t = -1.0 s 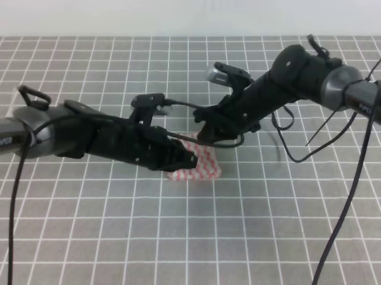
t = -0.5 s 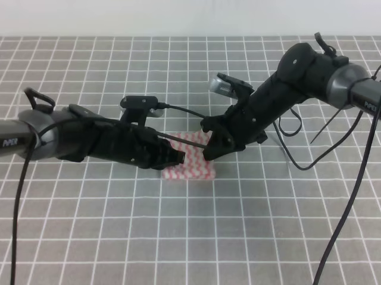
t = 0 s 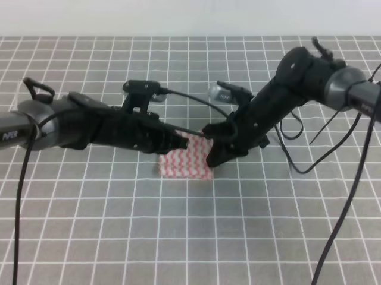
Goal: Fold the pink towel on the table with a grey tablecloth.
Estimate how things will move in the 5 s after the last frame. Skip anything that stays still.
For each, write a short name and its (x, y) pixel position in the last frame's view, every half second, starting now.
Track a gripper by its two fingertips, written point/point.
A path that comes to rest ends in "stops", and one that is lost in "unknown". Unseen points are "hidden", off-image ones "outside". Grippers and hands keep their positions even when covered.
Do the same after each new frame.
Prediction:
left gripper: (186, 147)/(188, 140) (172, 132)/(174, 126) (112, 107)/(113, 97) outside outside outside outside outside outside outside outside
right gripper: (210, 164)/(204, 131) (213, 140)/(207, 112) (240, 105)/(236, 81) (298, 121)/(296, 105) (345, 134)/(344, 123) outside outside outside outside outside outside

